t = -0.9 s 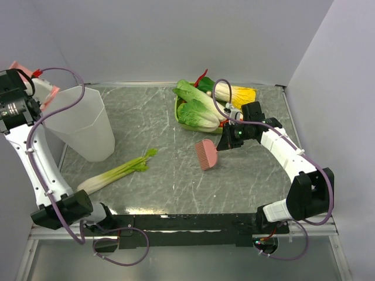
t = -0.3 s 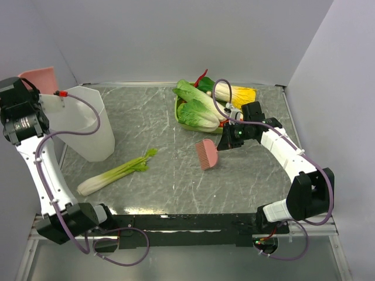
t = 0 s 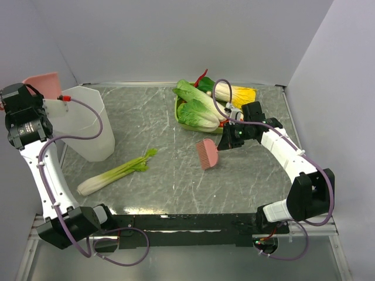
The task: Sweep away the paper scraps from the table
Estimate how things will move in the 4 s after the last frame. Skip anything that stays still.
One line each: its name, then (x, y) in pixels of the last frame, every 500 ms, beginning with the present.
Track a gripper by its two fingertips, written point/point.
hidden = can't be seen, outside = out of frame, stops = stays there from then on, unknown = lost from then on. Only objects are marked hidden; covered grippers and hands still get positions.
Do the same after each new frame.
pink dustpan: (39, 90) (110, 77) (151, 102) (161, 124) (162, 127) (150, 124) (150, 130) stops
pink hand brush: (209, 153) (222, 149) hidden hidden hidden hidden hidden hidden (269, 179)
robot's left gripper: (5, 100)/(7, 106) (67, 60)/(71, 65) (138, 124)/(142, 127) (144, 138)/(148, 140) (146, 143)/(149, 144) (133, 138)/(136, 140) (134, 143)/(140, 145) (133, 142)/(144, 147) (133, 114)/(150, 123)
robot's right gripper: (218, 148)/(219, 148) (224, 147)/(225, 146) (257, 156)/(257, 156) (280, 171)/(281, 170) (282, 174)/(282, 174) (284, 171)/(284, 171) (273, 174)/(275, 173) (256, 181)/(269, 168) (251, 152)/(271, 146)

